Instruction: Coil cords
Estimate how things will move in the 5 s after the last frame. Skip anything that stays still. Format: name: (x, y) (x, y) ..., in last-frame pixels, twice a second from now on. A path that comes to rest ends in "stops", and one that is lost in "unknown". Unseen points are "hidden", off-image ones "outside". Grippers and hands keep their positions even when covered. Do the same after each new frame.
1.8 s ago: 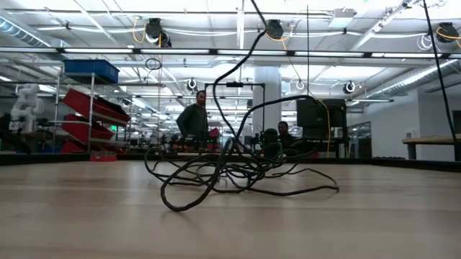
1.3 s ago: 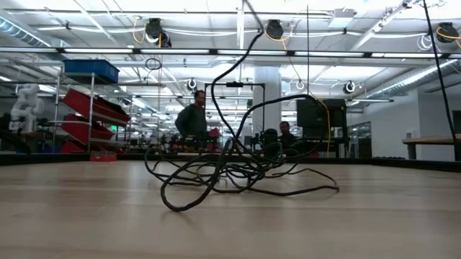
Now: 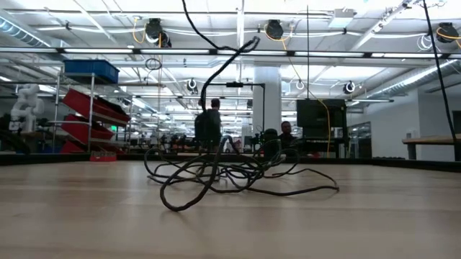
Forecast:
black cord: (223, 153) (229, 157) (238, 156) (245, 157) (242, 158) (238, 155) (238, 155) (237, 154) stops

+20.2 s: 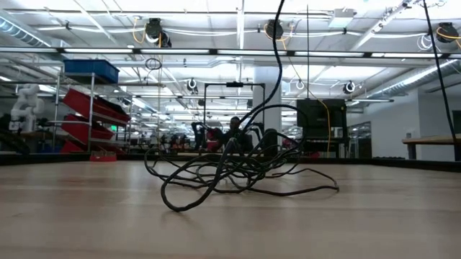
black cord: (240, 156) (238, 156) (236, 155) (235, 153) (234, 151) (232, 150) (227, 150) (220, 150) (217, 149) (219, 147) (221, 146)

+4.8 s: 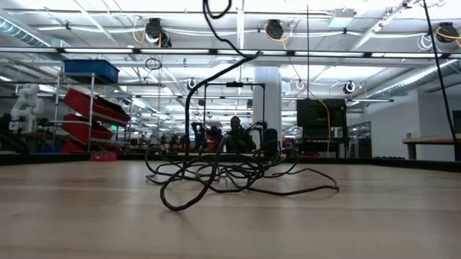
black cord: (220, 145) (223, 147) (233, 140) (232, 137) (223, 139) (212, 127) (212, 127) (211, 130) (209, 144) (206, 153) (206, 156)

